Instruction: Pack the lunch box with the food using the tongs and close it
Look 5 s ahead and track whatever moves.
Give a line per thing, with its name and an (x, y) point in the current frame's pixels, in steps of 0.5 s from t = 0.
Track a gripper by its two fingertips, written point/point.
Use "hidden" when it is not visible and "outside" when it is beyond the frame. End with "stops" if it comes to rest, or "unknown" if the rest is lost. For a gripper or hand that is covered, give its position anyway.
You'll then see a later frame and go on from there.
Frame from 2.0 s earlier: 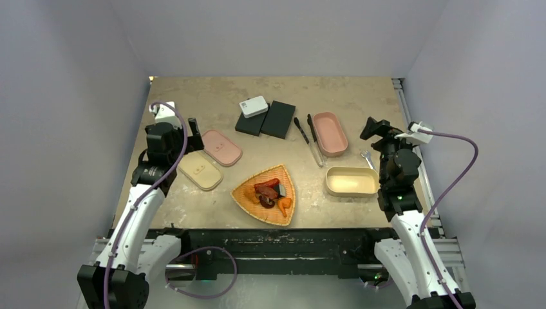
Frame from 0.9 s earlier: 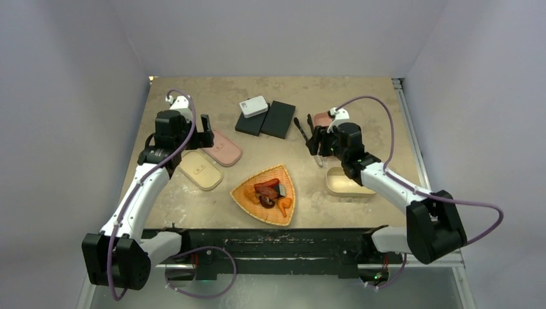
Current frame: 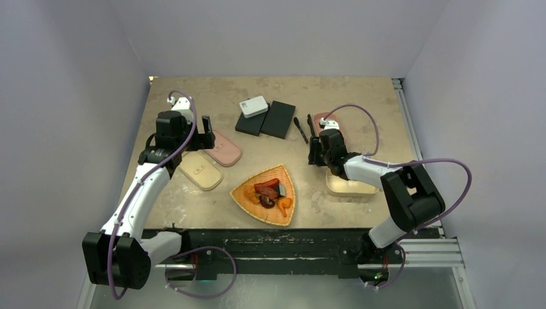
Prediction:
black-tipped metal tongs: (311, 140) (305, 140) (305, 140) (306, 137) (307, 134) (308, 133) (309, 136) (297, 147) (293, 158) (289, 170) (282, 186)
robot's left gripper: (190, 137)/(214, 136) (190, 138)/(214, 137) (190, 138)/(215, 138) (191, 138)/(215, 138) (191, 140)/(215, 139) (191, 141)/(215, 140) (191, 141)/(215, 140) (195, 142)/(218, 142) (217, 173)/(234, 171) (222, 179)/(237, 177) (212, 160)/(231, 160)
robot's right gripper: (309, 156)/(320, 156) (300, 156)/(311, 155) (301, 153)/(312, 154) (302, 148)/(309, 149) (306, 139)/(311, 140) (310, 137)/(316, 137) (310, 131)/(315, 130) (302, 157)/(305, 156) (302, 170)/(306, 168) (299, 175)/(302, 173) (294, 191)/(298, 188)

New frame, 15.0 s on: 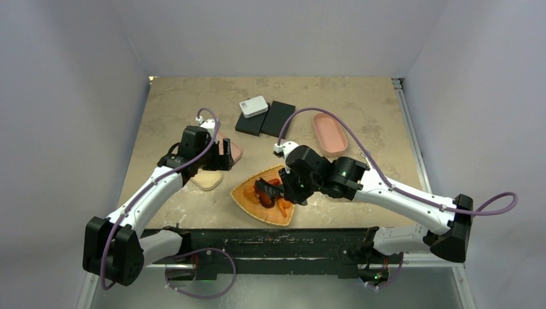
black-tipped metal tongs: (280, 191) (280, 193) (286, 213) (300, 215) (300, 215) (300, 215) (299, 214) stops
triangular wicker basket: (267, 195) (267, 195) (267, 195) (267, 195) (267, 195) (266, 195) (266, 195) (266, 195) (267, 194) (269, 189) (271, 185)
red sausage: (267, 184) (267, 184) (267, 184) (267, 184) (267, 184) (267, 184) (267, 184) (267, 184) (268, 183) (270, 178) (273, 173)
brown meat piece: (261, 196) (261, 196) (261, 196) (261, 196) (261, 196) (260, 196) (260, 196) (260, 196) (261, 195) (263, 189) (265, 184)
dark curled food piece: (267, 202) (267, 202) (267, 202) (267, 202) (267, 202) (267, 202) (267, 202) (267, 202) (267, 201) (269, 196) (270, 191)
golden fried food piece: (251, 194) (251, 194) (251, 194) (251, 194) (251, 194) (250, 194) (250, 194) (250, 194) (251, 192) (253, 186) (256, 180)
robot's left gripper: (214, 161)/(233, 162) (215, 161)/(234, 162) (215, 161)/(234, 163) (216, 161)/(235, 163) (221, 164)/(238, 165) (227, 182)/(241, 181) (234, 187)/(242, 186) (232, 190)/(239, 189) (234, 190)/(237, 190) (237, 186)/(239, 186) (241, 173)/(243, 173)
robot's right gripper: (286, 196)/(288, 194) (285, 197)/(288, 195) (283, 200)/(289, 196) (283, 208)/(294, 202) (289, 215)/(300, 210) stops

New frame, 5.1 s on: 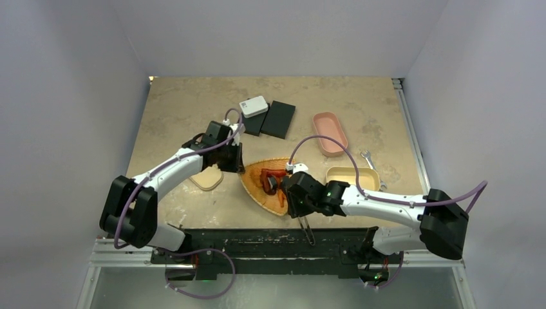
black-tipped metal tongs: (298, 210) (295, 210) (293, 198) (293, 195) (293, 191) (293, 189) (293, 189) (292, 187) (292, 183) (291, 178) (292, 174)
triangular wicker basket: (271, 184) (276, 174) (271, 163) stops
sushi roll piece: (272, 183) (276, 173) (274, 162) stops
sushi roll piece: (285, 182) hidden (286, 162) stops
red sausage: (274, 172) (279, 163) (276, 153) stops
brown meat piece: (265, 183) (270, 173) (266, 161) stops
dark curled food piece: (270, 190) (274, 179) (271, 168) stops
orange chicken drumstick: (283, 195) (286, 187) (282, 175) stops
golden fried food piece: (257, 178) (261, 167) (258, 157) stops
robot's left gripper: (242, 170)/(244, 170) (247, 158)/(249, 158) (243, 149)/(245, 150) (230, 149)/(245, 150) (217, 139)/(236, 141) stops
robot's right gripper: (289, 212)/(296, 209) (291, 211)/(291, 211) (289, 198)/(289, 198) (283, 189)/(291, 186) (283, 186)/(296, 184) (288, 198)/(300, 198) (288, 200)/(298, 201) (288, 199)/(292, 199) (288, 192)/(293, 192) (291, 187)/(296, 186) (294, 183)/(301, 182)

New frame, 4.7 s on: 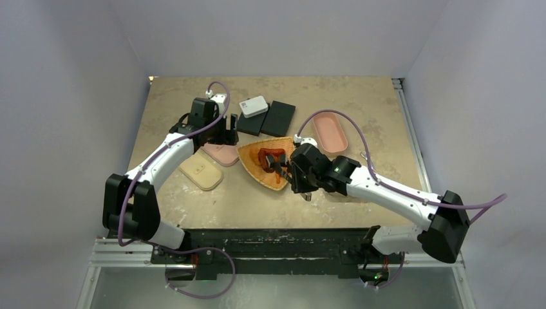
black-tipped metal tongs: (290, 176) (293, 172) (291, 169) (292, 166) (296, 160) (300, 150) (301, 152) (298, 166) (297, 169) (295, 170) (293, 172)
robot's right gripper: (293, 187)/(299, 186) (293, 179)/(299, 178) (291, 178)/(297, 177) (292, 175)/(295, 174) (295, 168)/(298, 168) (306, 145)/(309, 145) (302, 158)/(305, 158) (299, 175)/(304, 174) stops

